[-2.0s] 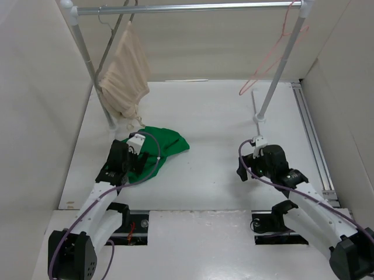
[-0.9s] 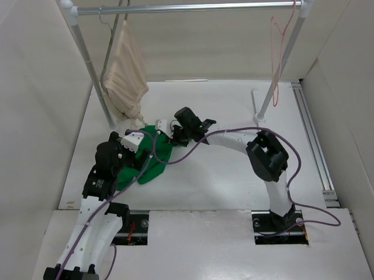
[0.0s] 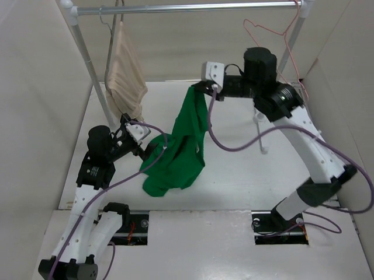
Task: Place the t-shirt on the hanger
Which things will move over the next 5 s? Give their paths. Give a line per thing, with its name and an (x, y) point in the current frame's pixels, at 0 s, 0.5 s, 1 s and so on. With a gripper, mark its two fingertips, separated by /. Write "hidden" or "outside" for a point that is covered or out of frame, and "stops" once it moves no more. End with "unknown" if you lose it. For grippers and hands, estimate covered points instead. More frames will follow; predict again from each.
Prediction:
green t-shirt: (178, 150) (180, 157) (180, 157) (180, 157) (181, 157) (182, 157) (184, 157) stops
robot's left gripper: (142, 122)/(159, 142) (146, 122)/(161, 142) (168, 124)/(179, 143) (181, 134)/(185, 152) (181, 147)/(181, 148) (168, 143)/(168, 157) (170, 110)/(177, 120) (187, 128)/(193, 140) (188, 136)/(189, 137) (188, 134)/(189, 136) (186, 133)/(187, 134)
robot's right gripper: (190, 87)/(190, 87) (170, 141)/(172, 124) (203, 122)/(212, 106) (200, 136)/(207, 124) (192, 135)/(193, 133) (198, 127)/(198, 127) (196, 127)/(196, 127) (202, 137)/(202, 137) (210, 135)/(211, 130) (197, 145)/(199, 128) (190, 143)/(190, 136)

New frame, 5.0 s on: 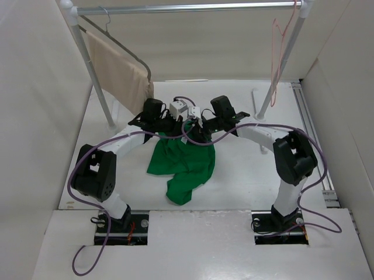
green t-shirt: (184, 160) (183, 158) (195, 151) (200, 150) (194, 156) (189, 164) stops
robot's left gripper: (186, 133)/(187, 134) (186, 131)/(187, 132) (187, 133)/(187, 134) (179, 142)/(179, 143) (177, 133)/(180, 140) (190, 125)/(194, 137) (189, 125)/(195, 136) (193, 132)/(198, 144) (195, 138)/(196, 139) (179, 137)/(180, 137) (175, 137)/(176, 137)
robot's right gripper: (190, 143)/(190, 135) (187, 132)/(187, 132) (206, 126)/(206, 125) (215, 127)/(215, 127) (203, 138)/(204, 138) (199, 149)/(199, 148) (201, 151)/(201, 150) (203, 154)/(203, 154) (208, 151)/(209, 148) (202, 138)/(211, 117) (238, 53)/(265, 37)

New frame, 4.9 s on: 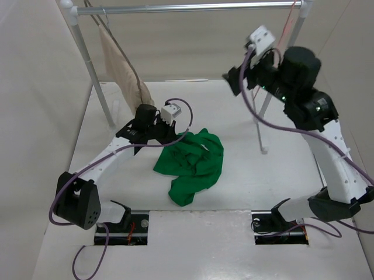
pink wire hanger: (276, 52) (278, 52) (274, 50) (246, 69) (216, 115) (222, 141) (223, 151) (219, 151) (219, 144) (220, 148) (220, 149)
robot's right gripper: (222, 74)/(244, 54) (260, 56)/(285, 51) (272, 63)/(272, 63) (249, 60)/(249, 60) (237, 148)/(237, 148) (243, 164)/(243, 164) (244, 164)/(244, 164) (240, 168)/(240, 168) (238, 157)/(238, 157) (239, 161)/(239, 161) (239, 162)/(240, 161)

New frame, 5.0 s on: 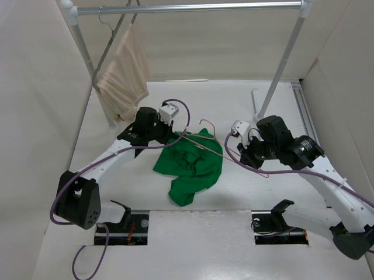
green t-shirt: (191, 163) (191, 163) (191, 163) (190, 162) (188, 159) (186, 159) (185, 159) (185, 159) (185, 158) (185, 159) (189, 160)
pink wire hanger: (220, 149) (219, 148) (216, 150) (210, 145) (199, 131) (193, 132) (192, 135) (188, 132) (183, 118) (183, 118) (187, 123)
robot's left gripper: (172, 134)/(173, 134) (172, 133)/(173, 134) (172, 134)/(173, 135) (178, 130)/(179, 131) (186, 128)/(187, 129) (177, 121)/(181, 133) (175, 112)/(178, 134) (177, 128)/(177, 129) (177, 127)/(177, 128) (177, 129)/(178, 130) (177, 130)/(177, 131)
robot's right gripper: (239, 161)/(240, 161) (239, 161)/(239, 161) (236, 161)/(236, 161) (231, 158)/(231, 158) (215, 137)/(215, 137) (213, 143)/(213, 143) (212, 147)/(212, 147) (213, 140)/(215, 136) (217, 123)/(233, 111) (192, 143)/(200, 136) (206, 146)/(206, 146)

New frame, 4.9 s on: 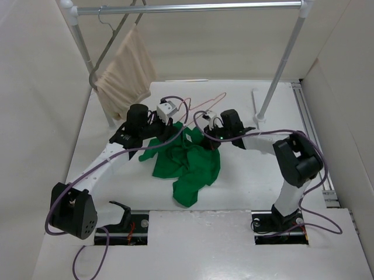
green t-shirt: (186, 160) (205, 157) (217, 154) (220, 152) (223, 150) (218, 148) (212, 150) (211, 152) (208, 152) (221, 128) (238, 97)
pink wire hanger: (185, 121) (196, 131) (204, 135) (204, 132) (207, 135) (204, 139) (200, 142) (199, 140) (200, 136) (214, 112) (233, 83)
robot's left gripper: (176, 129)/(177, 130) (181, 141)/(181, 143) (180, 142)/(180, 143) (180, 138)/(181, 140) (180, 138)/(180, 140) (174, 138)/(175, 140) (172, 146)/(172, 147) (173, 144)/(174, 145) (172, 138)/(172, 139) (166, 124)/(172, 135) (164, 106)/(177, 127)
robot's right gripper: (200, 147)/(200, 147) (238, 134)/(238, 134) (252, 135)/(252, 135) (259, 127)/(259, 127) (265, 124)/(265, 124) (250, 121)/(250, 121) (213, 129)/(215, 114) (212, 143)/(214, 120) (201, 135)/(201, 135) (216, 127)/(216, 127) (231, 86)/(231, 86)

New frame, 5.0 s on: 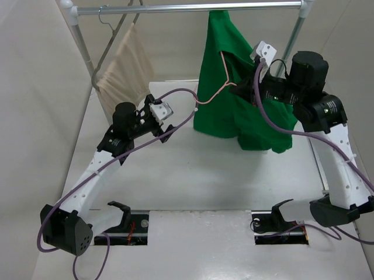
green t-shirt: (238, 96) (232, 96) (228, 115) (228, 133) (231, 136) (227, 139) (224, 141) (224, 141) (223, 140) (216, 137) (214, 136)
pink wire hanger: (234, 82) (227, 86) (223, 106) (218, 128) (224, 133) (217, 145) (214, 147) (214, 143) (212, 141) (202, 130) (199, 126)
robot's left gripper: (164, 106)/(177, 127) (170, 113)/(182, 133) (170, 116)/(174, 126) (165, 111)/(174, 127) (157, 115)/(167, 131) (180, 112)/(185, 136) (185, 129)/(183, 149) (183, 129)/(181, 151) (187, 137)/(187, 144) (186, 140)/(186, 141) (184, 140)/(185, 141)
robot's right gripper: (231, 86)/(231, 86) (215, 87)/(215, 87) (217, 122)/(217, 122) (211, 134)/(211, 134) (221, 139)/(221, 139) (213, 150)/(213, 150) (208, 153)/(208, 153) (210, 147)/(210, 147) (203, 148)/(203, 147) (223, 131)/(231, 116) (243, 142)/(255, 135)

